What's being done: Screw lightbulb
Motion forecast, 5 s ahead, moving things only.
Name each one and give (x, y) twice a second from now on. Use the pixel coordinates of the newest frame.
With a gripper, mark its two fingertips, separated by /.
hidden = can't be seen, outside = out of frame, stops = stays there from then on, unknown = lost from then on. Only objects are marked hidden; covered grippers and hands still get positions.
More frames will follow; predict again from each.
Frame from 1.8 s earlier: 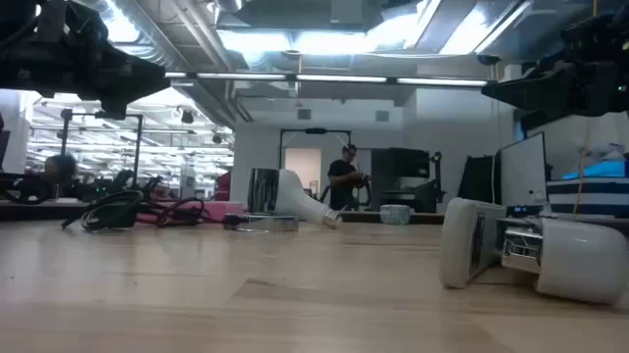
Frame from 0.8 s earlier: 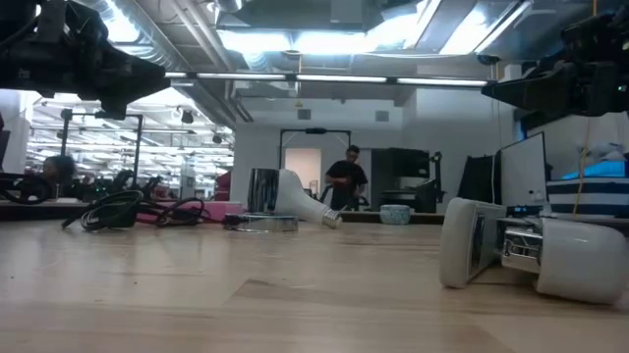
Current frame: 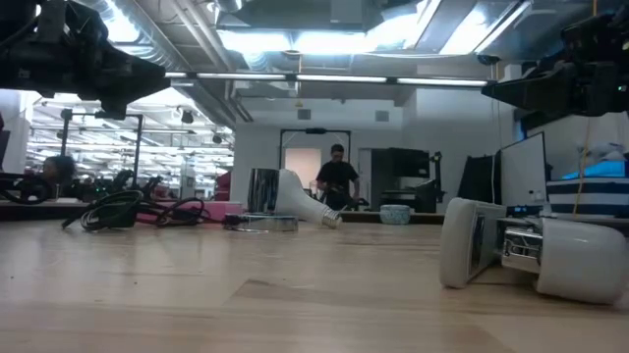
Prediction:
robot's right gripper: (494, 94)/(483, 93) (494, 94)/(483, 93) (494, 85)/(483, 89) (487, 72)/(483, 82) (514, 6)/(496, 22) (502, 17)/(492, 32) (470, 59)/(471, 68) (401, 94)/(405, 99) (343, 140)/(348, 144) (307, 170)/(313, 172) (311, 200)/(318, 201)

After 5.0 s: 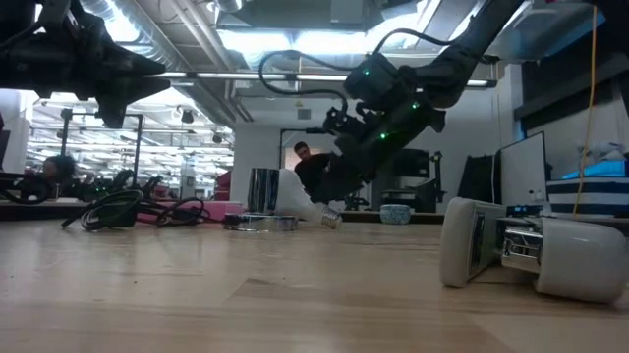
white light bulb: (298, 198) (298, 198) (298, 198) (292, 192) (283, 171) (259, 98) (251, 41) (245, 32) (243, 27) stops
robot's left gripper: (170, 87)/(166, 74) (170, 88)/(166, 75) (170, 88)/(166, 75) (170, 88)/(166, 75) (170, 88)/(166, 75) (171, 91)/(169, 76) (193, 87)/(191, 72) (236, 72)/(236, 62) (247, 60)/(248, 50) (247, 54)/(247, 42) (249, 65)/(252, 44)
robot's right gripper: (311, 200)/(318, 201) (313, 227)/(321, 226) (301, 214)/(311, 214) (302, 213)/(308, 213) (285, 185)/(291, 188) (266, 109)/(270, 117) (257, 56)/(255, 68) (251, 46)/(248, 58) (249, 40)/(244, 52) (250, 39)/(244, 52) (248, 45)/(244, 57)

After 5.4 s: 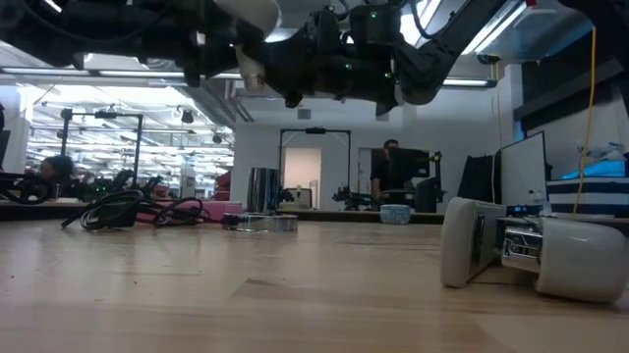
white light bulb: (248, 28) (253, 36) (253, 31) (252, 25) (251, 18) (251, 28) (258, 59) (270, 92) (275, 104) (275, 106) (274, 111)
robot's left gripper: (259, 51)/(264, 31) (265, 50)/(270, 31) (264, 47)/(269, 31) (264, 47)/(269, 31) (263, 42)/(268, 25) (263, 50)/(267, 33) (269, 93)/(275, 78) (278, 121)/(288, 111) (282, 123)/(292, 113) stops
robot's right gripper: (243, 55)/(242, 68) (245, 53)/(242, 65) (249, 55)/(246, 67) (249, 56)/(246, 67) (247, 59)/(243, 78) (276, 98)/(265, 117) (270, 154)/(264, 160) (285, 192)/(283, 193) (306, 176)/(304, 177) (339, 155)/(332, 156) (417, 41)/(411, 44)

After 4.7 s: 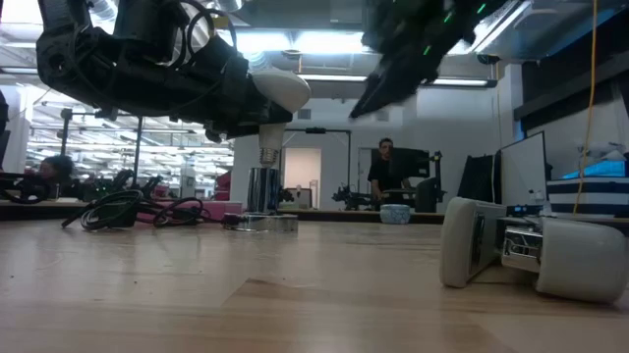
white light bulb: (274, 108) (273, 114) (272, 120) (271, 126) stops
robot's left gripper: (281, 125)/(291, 116) (280, 132)/(290, 124) (277, 141)/(287, 134) (272, 155)/(283, 149) (269, 162)/(280, 157) (267, 167)/(278, 161) (268, 166)/(278, 160) (273, 155)/(283, 148) stops
robot's right gripper: (363, 111)/(352, 116) (431, 48)/(429, 53) (420, 110)/(417, 120) (386, 150)/(384, 156) (325, 167)/(328, 172) (296, 125)/(303, 127) (294, 122)/(301, 124) (294, 121)/(300, 123) (294, 121)/(301, 123) (305, 136)/(308, 136) (315, 141)/(303, 122)

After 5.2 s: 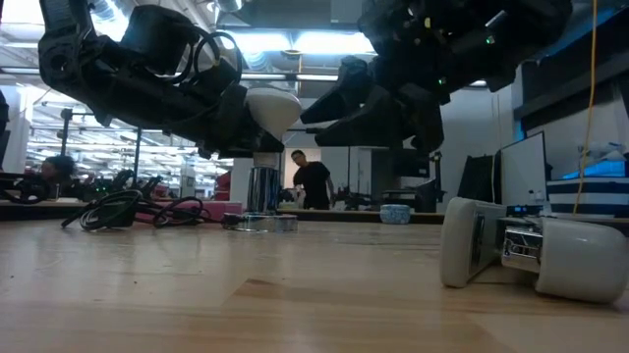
black bundled power cord: (145, 211) (145, 211) (145, 211) (145, 211) (147, 212) (151, 214) (155, 217) stops
robot's right gripper: (315, 140)/(302, 120) (280, 150)/(269, 123) (210, 165)/(199, 128) (272, 216)/(256, 191) (273, 210)/(265, 196) (272, 229)/(269, 222) (303, 232)/(300, 226) (302, 219)/(299, 214) (251, 207)/(249, 201) (259, 220)/(256, 214) (258, 219)/(255, 213)

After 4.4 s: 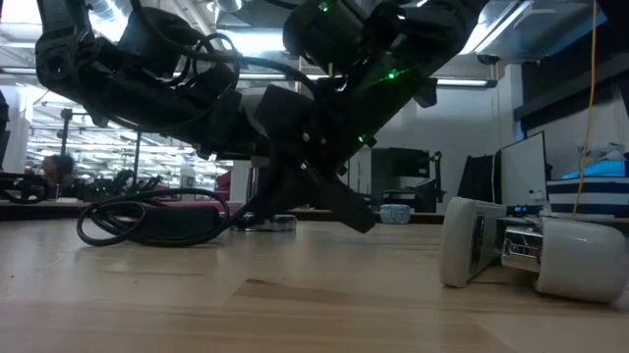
black bundled power cord: (159, 219) (159, 219) (159, 219) (157, 219) (150, 219) (144, 219) (169, 219) (231, 219) (288, 219) (319, 220) (319, 220)
robot's right gripper: (258, 216)/(255, 210) (258, 220)/(255, 214) (260, 220)/(257, 213) (276, 233)/(259, 204) (252, 212)/(238, 187) (242, 214)/(227, 190) (236, 203)/(235, 201) (289, 242)/(289, 242) (336, 235)/(336, 235) (345, 230)/(345, 230) (351, 227)/(351, 227)

